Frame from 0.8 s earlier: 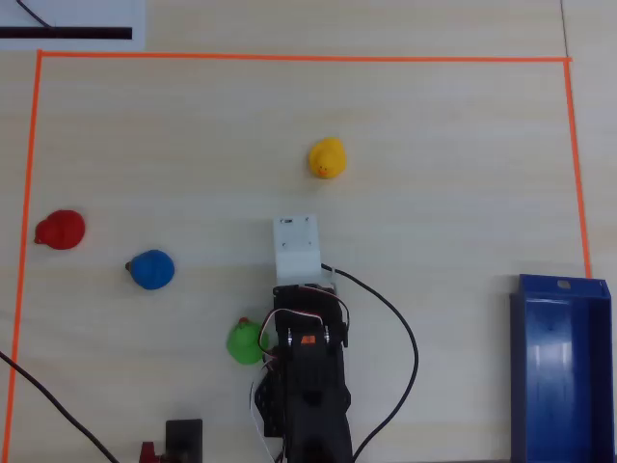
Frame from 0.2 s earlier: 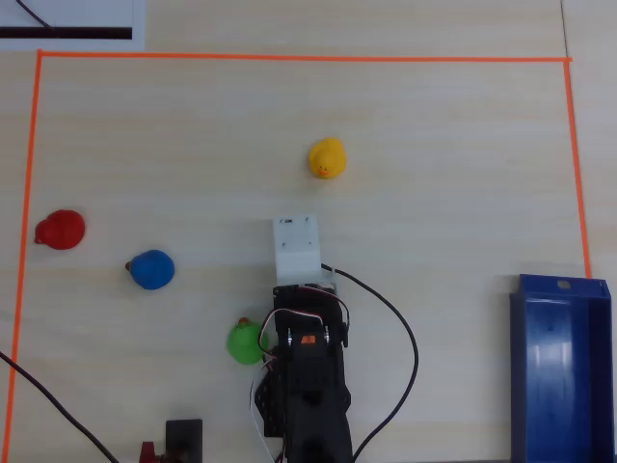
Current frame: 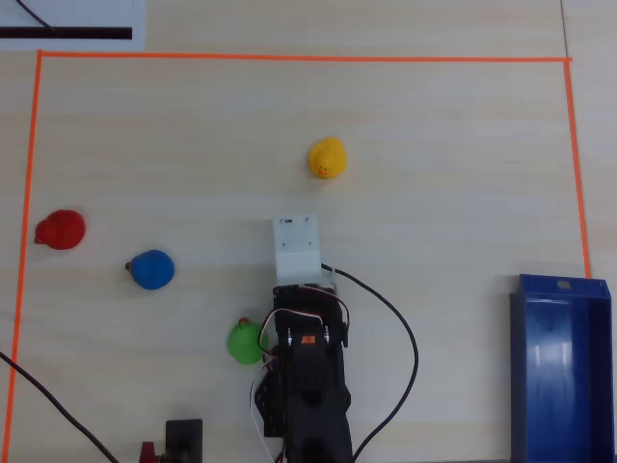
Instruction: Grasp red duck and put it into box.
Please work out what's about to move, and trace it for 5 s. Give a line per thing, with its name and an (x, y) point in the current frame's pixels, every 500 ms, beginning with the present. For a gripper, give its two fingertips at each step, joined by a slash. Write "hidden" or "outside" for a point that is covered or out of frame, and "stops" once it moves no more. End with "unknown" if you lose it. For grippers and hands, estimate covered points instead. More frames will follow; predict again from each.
gripper: (303, 289)/(303, 289) (303, 289)/(303, 289) (303, 289)/(303, 289) (303, 289)/(303, 289) (303, 289)/(303, 289) (246, 217)/(246, 217) (90, 219)/(80, 229) (66, 246)/(52, 261) (41, 226)/(22, 248) (58, 210)/(34, 234) (50, 215)/(26, 238)

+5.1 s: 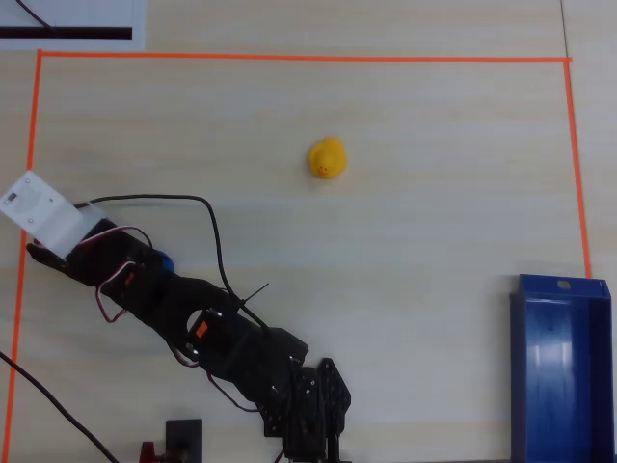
red rubber duck: (61, 230) hidden hidden hidden hidden hidden hidden (546, 344) stops
gripper: (49, 217)/(27, 237) (52, 220)/(45, 226) (119, 110)/(109, 112) (464, 124)/(457, 118) (577, 358)/(577, 348) (593, 354)/(592, 345) (588, 346)/(585, 326) (566, 223)/(566, 222) (344, 244)/(344, 244) (316, 287)/(316, 287) (306, 288)/(306, 288)

